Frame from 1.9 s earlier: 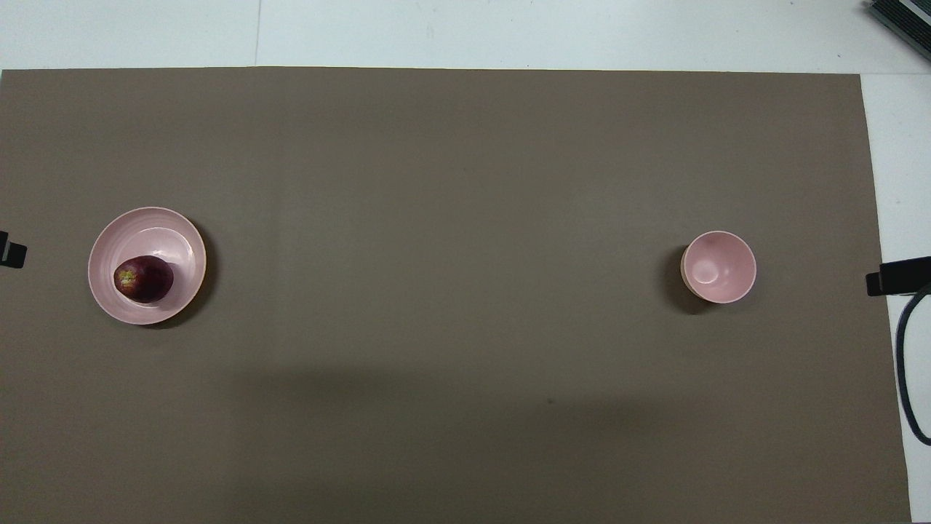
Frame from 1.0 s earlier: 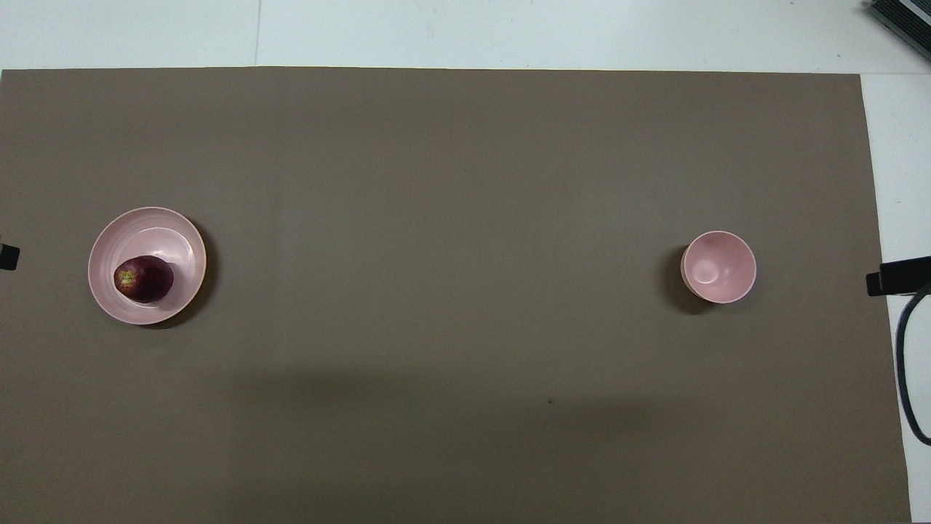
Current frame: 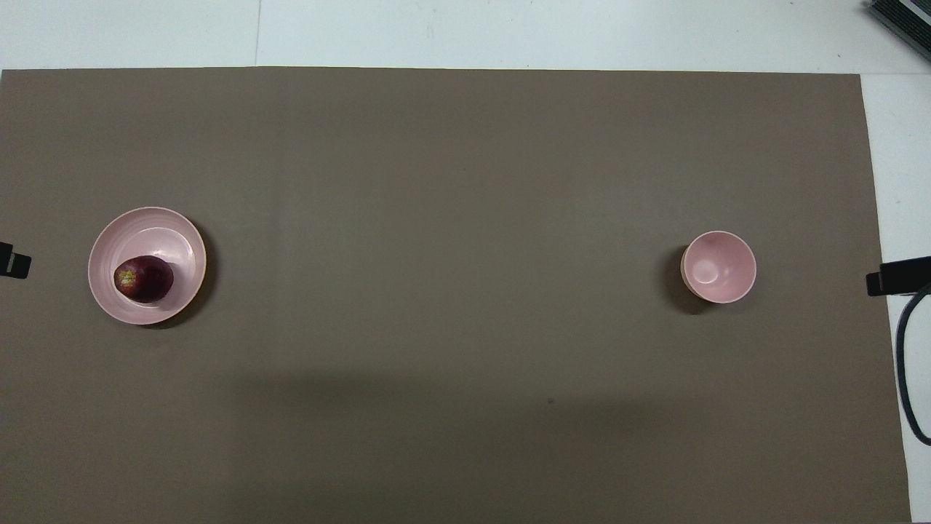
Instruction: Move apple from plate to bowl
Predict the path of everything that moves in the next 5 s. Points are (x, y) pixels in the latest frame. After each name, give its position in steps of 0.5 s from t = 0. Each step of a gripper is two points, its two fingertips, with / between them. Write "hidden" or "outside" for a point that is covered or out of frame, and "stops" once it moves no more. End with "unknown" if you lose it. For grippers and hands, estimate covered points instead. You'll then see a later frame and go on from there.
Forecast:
dark red apple: (143, 278) (143, 278) (143, 278) (142, 279) (140, 282) (138, 284) (138, 285) (143, 284) (191, 270) (373, 274) (451, 247)
robot's left gripper: (18, 267)/outside (75, 268)/(0, 261) (115, 263)/(50, 259) (143, 260)/(86, 256) (159, 279)/(105, 276) (154, 279)/(102, 276) (149, 285)/(112, 282) (161, 271)/(125, 271) (269, 248)/(239, 257) (395, 259)/(366, 272) (473, 218)/(448, 240)
robot's right gripper: outside/(876, 285) outside/(876, 285) outside/(876, 285) outside/(876, 285) outside/(876, 285) outside/(876, 285) outside/(876, 285) outside/(876, 285) outside/(849, 286) (816, 292)/(759, 247) (725, 250)/(700, 174)

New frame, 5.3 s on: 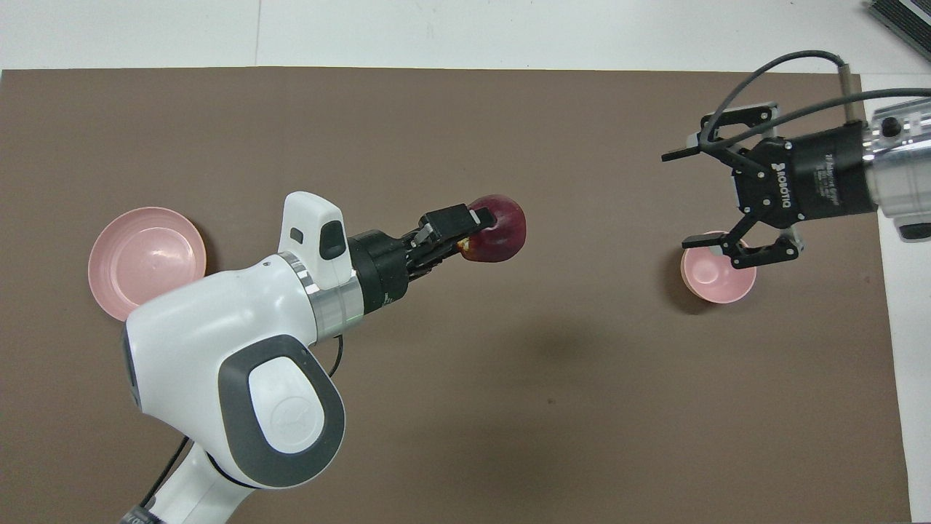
dark red apple: (493, 229) (498, 222) (502, 215) (502, 215) (502, 215) (502, 215) (502, 215) (500, 217) (503, 214) (607, 223) (700, 234)
robot's left gripper: (486, 205)/(463, 230) (494, 200)/(471, 225) (494, 199)/(471, 225) (494, 199)/(471, 225) (494, 200)/(471, 225) (494, 200)/(471, 225) (494, 200)/(471, 225) (498, 192)/(462, 227) (492, 188)/(457, 225) (455, 188)/(425, 227) (418, 213)/(378, 240)
robot's right gripper: (658, 238)/(640, 160) (583, 235)/(563, 158) (553, 253)/(526, 182) (538, 243)/(513, 172) (521, 245)/(494, 176) (514, 246)/(488, 182) (510, 243)/(487, 185) (509, 243)/(486, 186) (528, 232)/(504, 177) (616, 223)/(586, 178) (728, 233)/(684, 217)

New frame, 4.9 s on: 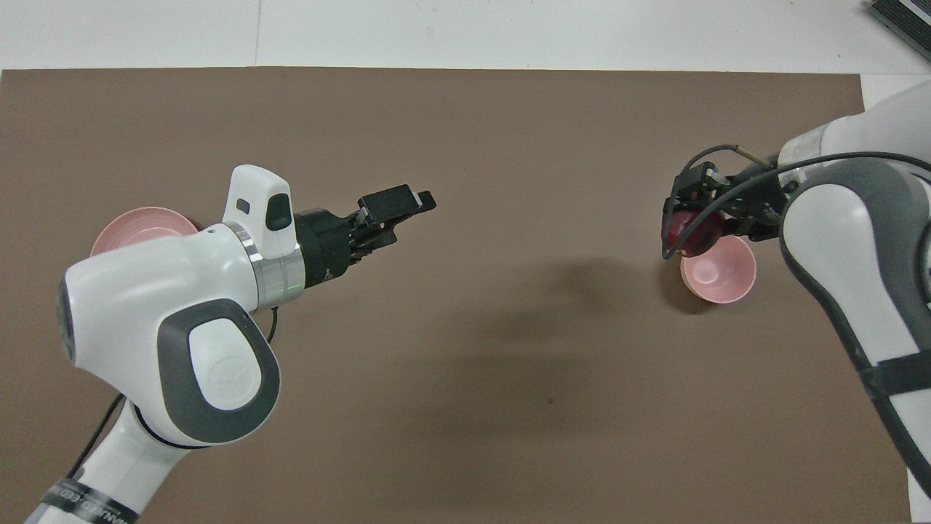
dark red apple: (695, 230) (724, 253) (732, 258) (729, 260) (723, 266) (716, 268) (715, 270) (718, 271) stops
robot's left gripper: (426, 201)/(390, 233) (323, 268)/(268, 276) (196, 239)/(128, 242) (73, 246)/outside (43, 259)/outside stops
robot's right gripper: (715, 231)/(673, 210) (743, 247)/(700, 242) (750, 251)/(708, 248) (744, 259)/(702, 256) (738, 262)/(697, 259) (735, 262)/(694, 259) (739, 261)/(692, 257) (755, 248)/(703, 240) (817, 248)/(753, 239) (929, 261)/(847, 249) outside/(891, 267)

